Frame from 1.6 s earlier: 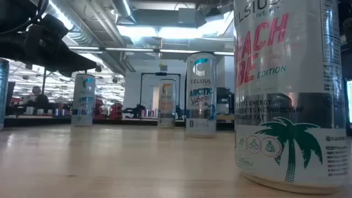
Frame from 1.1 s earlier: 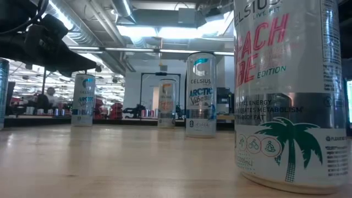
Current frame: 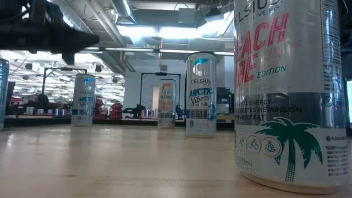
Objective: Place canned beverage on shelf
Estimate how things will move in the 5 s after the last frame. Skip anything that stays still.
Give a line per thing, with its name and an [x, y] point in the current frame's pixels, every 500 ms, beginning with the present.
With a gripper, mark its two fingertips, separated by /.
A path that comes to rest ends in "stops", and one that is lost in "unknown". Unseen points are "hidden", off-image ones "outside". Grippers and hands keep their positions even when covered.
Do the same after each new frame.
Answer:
white and blue Celsius Arctic Vibe can: [201, 95] [201, 95] [201, 95] [201, 95] [201, 95] [201, 95] [205, 84] [214, 57] [210, 68] [205, 85] [202, 89]
robot's left gripper: [99, 38]/[99, 38] [104, 18]/[104, 17] [127, 20]/[127, 19] stops
robot's right gripper: [292, 24]/[292, 24] [266, 35]/[266, 35] [230, 30]/[230, 32] [209, 20]/[207, 37] [203, 32]/[205, 47] [194, 66]/[199, 74] [200, 49]/[200, 55] [212, 27]/[214, 32] [211, 46]/[213, 51] [199, 68]/[201, 71] [197, 70]/[199, 73]

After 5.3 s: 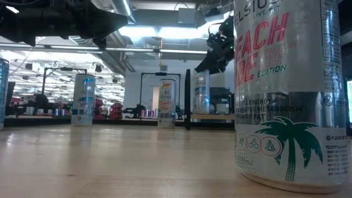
robot's left gripper: [128, 21]/[128, 20] [126, 16]/[126, 16] [137, 31]/[138, 29] [115, 40]/[122, 36] [95, 50]/[103, 48] [92, 51]/[99, 51] [86, 70]/[91, 70] [86, 68]/[91, 70] [86, 68]/[93, 70] [81, 79]/[89, 81] [84, 87]/[88, 88]
robot's right gripper: [196, 68]/[199, 74] [208, 39]/[211, 49] [225, 17]/[216, 29] [238, 19]/[224, 31] [237, 30]/[226, 43] [219, 11]/[206, 28] outside/[201, 13] [206, 11]/[201, 23] stops

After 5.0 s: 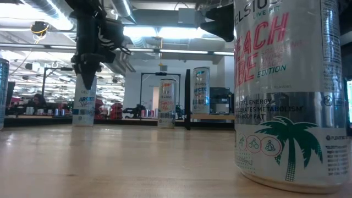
white and blue Celsius Arctic Vibe can: [84, 100] [104, 86] [130, 81] [145, 90] [143, 91] [142, 91] [142, 91] [148, 92] [154, 86] [181, 60] [203, 55]
robot's left gripper: [84, 87]/[88, 88] [103, 69]/[104, 67] [135, 66]/[132, 62] [148, 73]/[144, 67] [145, 61]/[138, 53] [120, 44]/[112, 37] [123, 72]/[116, 72] [139, 71]/[135, 71] [139, 76]/[134, 78] stops
robot's right gripper: [206, 14]/[201, 25] [206, 14]/[201, 25] [212, 28]/[204, 43] [218, 21]/[207, 39] [218, 21]/[207, 38] [195, 29]/[189, 43] [162, 50]/[161, 62] [146, 60]/[146, 71] [142, 60]/[143, 68] [169, 21]/[166, 32] [199, 27]/[199, 33]

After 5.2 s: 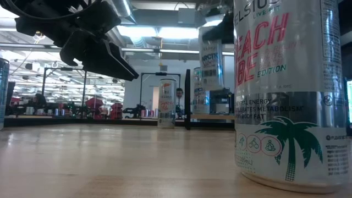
white and blue Celsius Arctic Vibe can: [211, 58] [210, 74] [204, 84] [203, 87] [203, 87] stops
robot's left gripper: [139, 77]/[134, 79] [139, 77]/[135, 79] [139, 77]/[136, 78] [139, 77]/[136, 78] [140, 76]/[136, 77] [140, 75]/[137, 76] [140, 75]/[137, 76] [141, 74]/[138, 75] [150, 70]/[144, 68] [158, 71]/[152, 69] [158, 67]/[163, 66]
robot's right gripper: [203, 38]/[204, 42] [204, 55]/[206, 59] [198, 65]/[201, 68] [197, 68]/[200, 71] [196, 69]/[199, 72] [195, 71]/[198, 74] [192, 66]/[197, 70] [201, 47]/[204, 53] outside/[214, 21] [267, 21]/[231, 48] [223, 71]/[216, 74]

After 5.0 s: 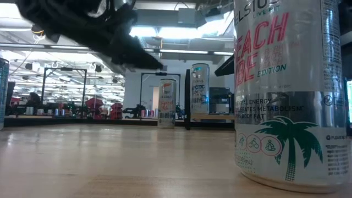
white and orange Celsius Tropical Vibe can: [167, 103] [167, 103] [167, 103] [167, 103] [167, 103] [167, 103] [168, 99] [170, 88] [173, 77] [193, 93] [191, 92]
robot's left gripper: [158, 67]/[163, 66] [158, 54]/[162, 55] [154, 49]/[161, 48] [158, 67]/[164, 64] [163, 70]/[167, 68] [164, 89]/[168, 88] [167, 94]/[171, 94] [165, 90]/[167, 91] [176, 64]/[177, 61] [192, 79]/[196, 76] [191, 78]/[197, 71]
robot's right gripper: [223, 71]/[216, 74] [224, 76]/[217, 79] [219, 92]/[214, 90] [219, 93]/[214, 90] [220, 93]/[214, 90] [220, 93]/[214, 91] [219, 93]/[214, 90] [216, 92]/[214, 89] [216, 68]/[216, 70] [220, 68]/[220, 69] [220, 67]/[219, 69]

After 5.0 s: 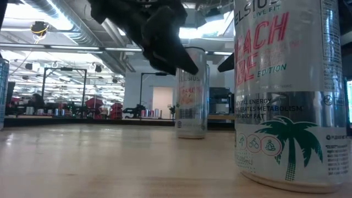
white and orange Celsius Tropical Vibe can: [191, 92] [187, 92] [186, 92] [185, 92] [185, 92] [209, 58] [228, 56] [230, 72] [225, 88] [219, 91] [217, 91]
robot's left gripper: [191, 78]/[197, 71] [178, 60]/[178, 52] [156, 71]/[152, 67] [156, 91]/[151, 93] [157, 90]/[153, 91] stops
robot's right gripper: [220, 67]/[219, 69] [218, 62]/[217, 67] [196, 57]/[197, 62] [179, 57]/[181, 66] [178, 61]/[180, 64] [204, 28]/[205, 33] [221, 33]/[223, 37] [225, 52]/[227, 55] [218, 70]/[221, 73] [213, 74]/[216, 76] [211, 73]/[215, 76]

